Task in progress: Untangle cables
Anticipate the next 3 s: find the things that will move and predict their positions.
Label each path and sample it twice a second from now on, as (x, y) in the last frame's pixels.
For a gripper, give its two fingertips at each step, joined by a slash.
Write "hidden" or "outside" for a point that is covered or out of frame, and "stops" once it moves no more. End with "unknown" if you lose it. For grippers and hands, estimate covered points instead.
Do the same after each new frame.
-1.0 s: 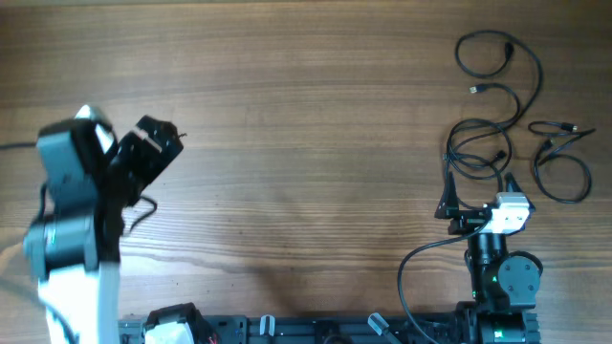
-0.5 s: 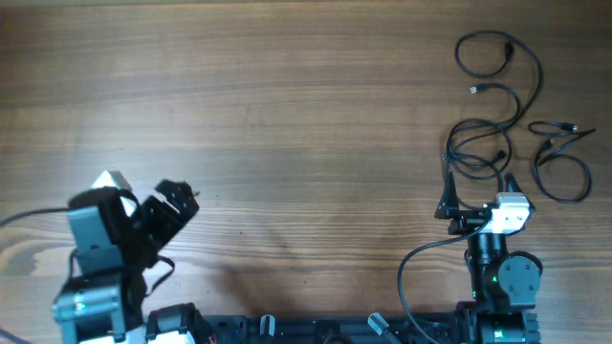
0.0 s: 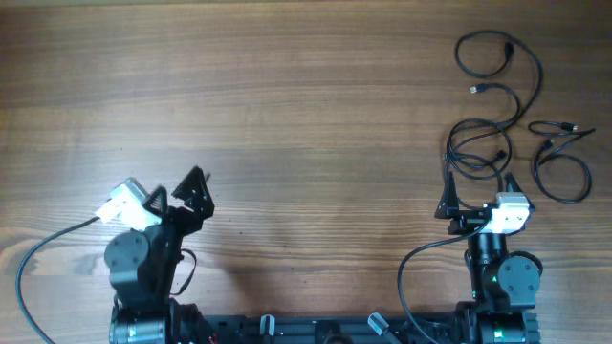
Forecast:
robot's left gripper: (163, 186)/(197, 169) (164, 180)/(200, 174) (166, 181)/(216, 183) stops

